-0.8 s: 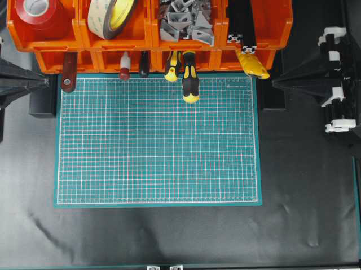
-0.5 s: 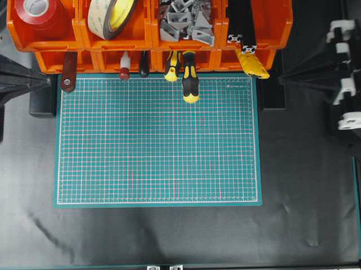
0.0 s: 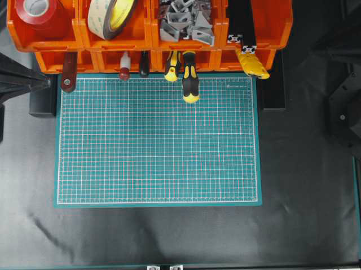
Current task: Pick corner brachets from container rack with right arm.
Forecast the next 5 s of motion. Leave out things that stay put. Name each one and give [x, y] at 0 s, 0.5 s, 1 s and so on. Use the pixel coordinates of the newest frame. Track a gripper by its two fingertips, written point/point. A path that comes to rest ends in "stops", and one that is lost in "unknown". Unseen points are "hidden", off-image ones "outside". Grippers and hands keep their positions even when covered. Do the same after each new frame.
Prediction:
left gripper: [51, 81]/[51, 85] [50, 83]/[50, 87] [51, 88]/[51, 92] [51, 92]/[51, 95] [50, 94]/[50, 98] [49, 96]/[49, 99] [49, 96]/[49, 100] [49, 97]/[49, 101] [49, 97]/[49, 101] [48, 97]/[48, 100] [41, 94]/[41, 98]
right gripper: [312, 50]/[312, 53] [256, 24]/[256, 28] [223, 27]/[223, 30] [194, 29]/[195, 33] [182, 22]/[183, 26] [177, 16]/[179, 25] [172, 12]/[176, 26] [168, 8]/[173, 26] [171, 9]/[174, 23] [177, 11]/[179, 21] [211, 50]/[213, 61]

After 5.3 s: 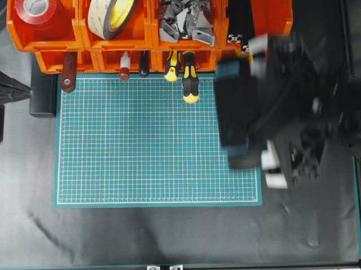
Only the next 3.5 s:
silver corner bracket: hidden [231, 166] [189, 163] [165, 151] [162, 152] [166, 148] stops
left gripper: [33, 91]/[33, 95] [20, 87]/[20, 91] [20, 87]/[20, 91] [21, 88]/[21, 92] [24, 89]/[24, 93] [23, 88]/[23, 92] [20, 87]/[20, 91] [17, 86]/[17, 90]
right gripper: [252, 106]/[253, 116] [226, 163]/[231, 174] [185, 159]/[190, 170] [162, 148]/[166, 160] [159, 147]/[163, 161] [157, 141]/[159, 171] [180, 140]/[185, 176] [224, 126]/[232, 165]

